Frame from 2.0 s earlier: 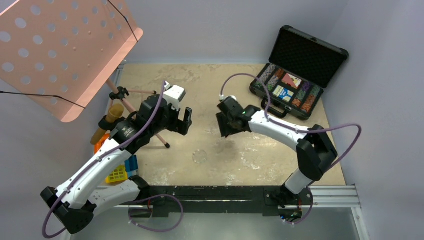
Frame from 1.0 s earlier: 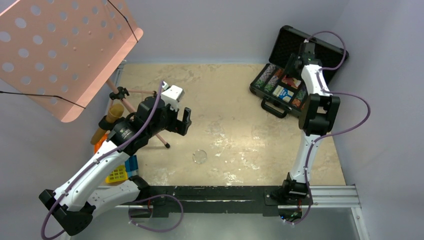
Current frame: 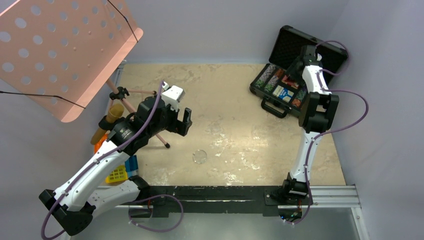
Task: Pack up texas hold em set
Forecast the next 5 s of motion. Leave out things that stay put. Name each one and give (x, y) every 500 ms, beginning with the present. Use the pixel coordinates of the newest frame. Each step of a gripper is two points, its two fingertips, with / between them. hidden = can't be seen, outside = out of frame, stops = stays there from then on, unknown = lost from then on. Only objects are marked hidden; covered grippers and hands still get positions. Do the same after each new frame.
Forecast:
clear round dealer button: (199, 156) (199, 156) (199, 156) (199, 156) (199, 156) (199, 156) (199, 156) (199, 156) (201, 155) (208, 151) (232, 125)
robot's left gripper: (172, 113)/(191, 122) (172, 113)/(191, 122) (172, 113)/(191, 122) (172, 114)/(191, 123) (163, 110)/(183, 116) (162, 110)/(182, 115) (162, 110)/(182, 115) (162, 110)/(182, 116) (162, 110)/(182, 116) (162, 110)/(182, 115) (158, 109)/(179, 115)
robot's right gripper: (289, 77)/(298, 83) (288, 75)/(300, 83) (291, 74)/(303, 83) (278, 77)/(294, 80) (218, 115)/(231, 110) (198, 153)/(211, 145) (194, 157)/(207, 150) (194, 160)/(207, 152) (196, 159)/(206, 152) (196, 158)/(207, 152) (227, 118)/(239, 116)

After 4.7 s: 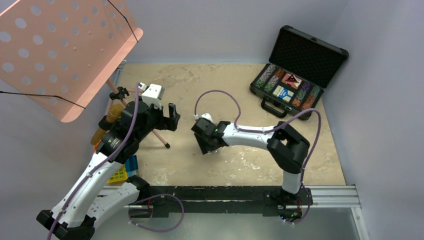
clear round dealer button: (211, 149) (251, 103) (274, 88) (283, 92) stops
robot's right gripper: (206, 149)/(217, 144) (250, 94)/(262, 93) (272, 88)/(284, 89) (280, 91)/(291, 92) (279, 92)/(290, 93) (279, 92)/(290, 93) (280, 87)/(296, 88) (293, 52)/(312, 55) (297, 33)/(315, 36) (301, 29)/(320, 31) (301, 35)/(319, 35)

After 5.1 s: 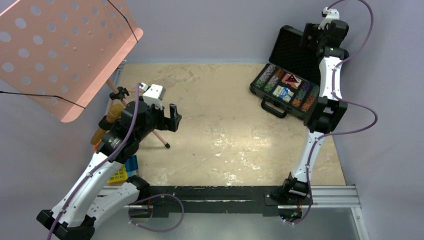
black poker case: (298, 73) (298, 73) (297, 74) (292, 82) (288, 88) stops
robot's left gripper: (161, 110)/(181, 116) (161, 110)/(181, 116) (161, 110)/(181, 116) (160, 110)/(181, 116) (161, 110)/(181, 116) (161, 110)/(181, 116) (162, 111)/(182, 116) (162, 111)/(182, 117) (180, 112)/(196, 115) (223, 112)/(234, 113) (239, 107)/(249, 109)
robot's right gripper: (302, 38)/(320, 39) (298, 41)/(315, 38) (296, 44)/(312, 41) (282, 57)/(295, 58) (262, 83)/(276, 84) (266, 104)/(280, 104) (264, 110)/(278, 108) (264, 113)/(277, 110) (264, 112)/(274, 109) (260, 104)/(268, 102) (282, 105)/(296, 111)

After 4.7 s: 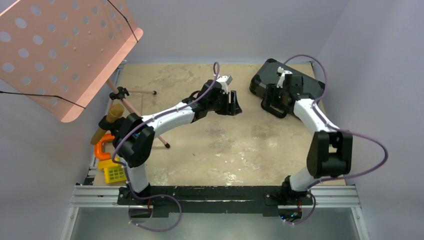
black poker case: (288, 88) (288, 88) (288, 88) (286, 84) (285, 80) stops
robot's left gripper: (231, 110)/(242, 111) (245, 108)/(254, 110) (246, 110)/(254, 112) (245, 108)/(253, 110) (245, 109)/(252, 111) (246, 109)/(254, 111) (253, 105)/(261, 106) (263, 101)/(271, 101) (265, 98)/(273, 98) (261, 85)/(266, 84) (262, 88)/(266, 88)
robot's right gripper: (265, 103)/(278, 104) (279, 109)/(293, 116) (280, 108)/(290, 117) (278, 103)/(287, 111) (273, 100)/(281, 105) (270, 92)/(277, 96) (273, 88)/(280, 93) (273, 90)/(281, 95) (273, 92)/(280, 97) (277, 96)/(284, 101) (269, 96)/(276, 100)

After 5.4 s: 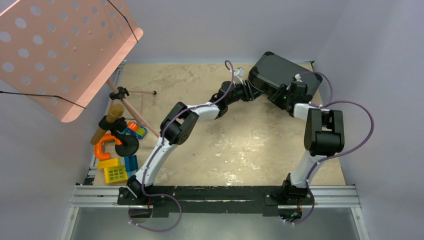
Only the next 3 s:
robot's left gripper: (259, 92)/(263, 93) (255, 90)/(259, 91) (252, 91)/(255, 92) (251, 93)/(254, 93) (251, 93)/(255, 94) (250, 94)/(254, 96) (226, 97)/(238, 98)
robot's right gripper: (269, 97)/(273, 101) (271, 97)/(273, 99) (272, 96)/(273, 97) (273, 95)/(275, 96) (286, 73)/(290, 76) (281, 80)/(292, 84) (277, 84)/(289, 88)

